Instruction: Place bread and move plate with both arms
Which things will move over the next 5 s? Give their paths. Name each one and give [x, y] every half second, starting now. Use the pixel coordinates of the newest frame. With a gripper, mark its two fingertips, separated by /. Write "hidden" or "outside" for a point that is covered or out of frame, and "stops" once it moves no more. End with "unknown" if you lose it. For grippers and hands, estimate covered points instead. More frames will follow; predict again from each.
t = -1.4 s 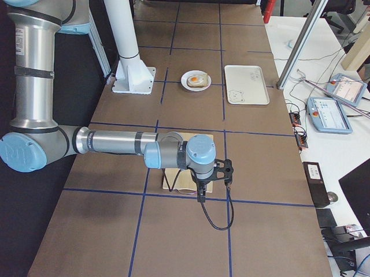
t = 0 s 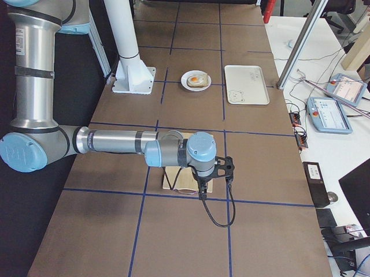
plain bread slice: hidden hidden hidden [190, 162] [190, 162] [190, 162] [190, 162] [190, 162] [191, 156] [192, 150] [193, 145]
robot's right gripper: [204, 174]/[204, 195] [206, 167]/[205, 188] [205, 157]/[202, 176] [194, 153]/[191, 170] [190, 157]/[187, 174] [192, 160]/[189, 175] [191, 160]/[189, 174] [191, 161]/[189, 173] [190, 165]/[190, 169] [190, 165]/[190, 166] [193, 153]/[192, 154]

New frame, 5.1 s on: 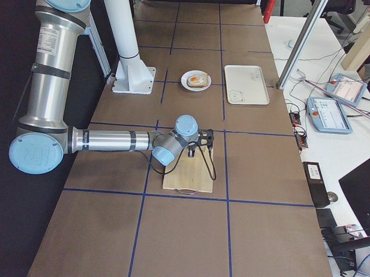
plain bread slice: [193, 143] [197, 117] [200, 92] [203, 70] [201, 73] [199, 76] [197, 78] [197, 78] [197, 78] [197, 78] hidden
robot's left gripper: outside outside outside outside outside outside outside outside [220, 5]/[219, 8] [219, 21]/[219, 23] [215, 37]/[216, 39]
robot's right gripper: [194, 148]/[194, 149] [209, 123]/[209, 123] [214, 83]/[214, 84] [203, 70]/[203, 71] [199, 75]/[199, 76] [198, 79]/[198, 80] [198, 81]/[198, 83] [202, 75]/[201, 87] [209, 73]/[207, 86] [214, 83]/[215, 94] [216, 94]/[220, 104]

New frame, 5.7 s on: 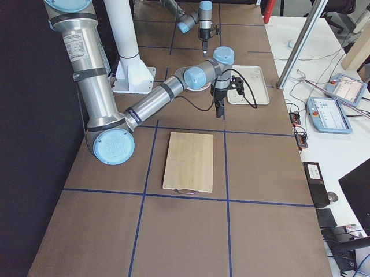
white round plate: [196, 81] [196, 81] hidden hidden hidden hidden hidden hidden hidden hidden [198, 88]
robot's left gripper: [204, 55]/[205, 57] [199, 64]/[199, 65] [199, 69]/[199, 70] [198, 71]/[198, 72] stops

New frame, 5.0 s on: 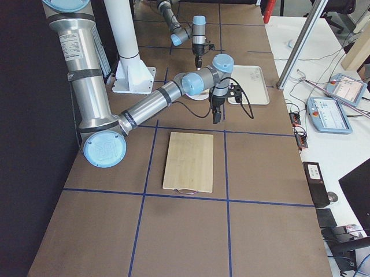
white round plate: [198, 88] [198, 87] [198, 85] hidden hidden hidden hidden [246, 80] stops
robot's left gripper: [198, 74]/[198, 74] [198, 73]/[198, 73] [198, 71]/[198, 71] [201, 71]/[201, 70] [212, 67]/[212, 66] [223, 64]/[223, 64] [230, 66]/[230, 66] [235, 70]/[235, 70] [236, 72]/[236, 72] [235, 73]/[237, 71] [235, 70]/[241, 65]

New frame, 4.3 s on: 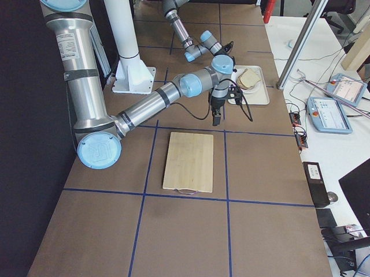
robot's left gripper: [236, 72]/[236, 72] [235, 72]/[239, 68] [234, 66]/[241, 60] [231, 56]/[238, 54] [232, 38]/[235, 40] [231, 18]/[232, 23] [227, 1]/[225, 8] outside outside outside outside
robot's right gripper: [213, 111]/[215, 125] [213, 111]/[215, 126] [213, 111]/[215, 126] [213, 111]/[215, 125] [213, 112]/[214, 126] [214, 118]/[216, 133] [210, 133]/[212, 149] [207, 147]/[210, 166] [206, 152]/[208, 171] [204, 155]/[205, 174] [203, 158]/[204, 177]

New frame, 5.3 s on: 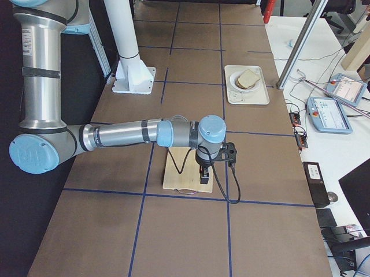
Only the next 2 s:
robot's right gripper: [202, 160]/[202, 180] [194, 169]/[193, 189] [191, 175]/[190, 195] [193, 179]/[193, 200] [194, 178]/[194, 200]

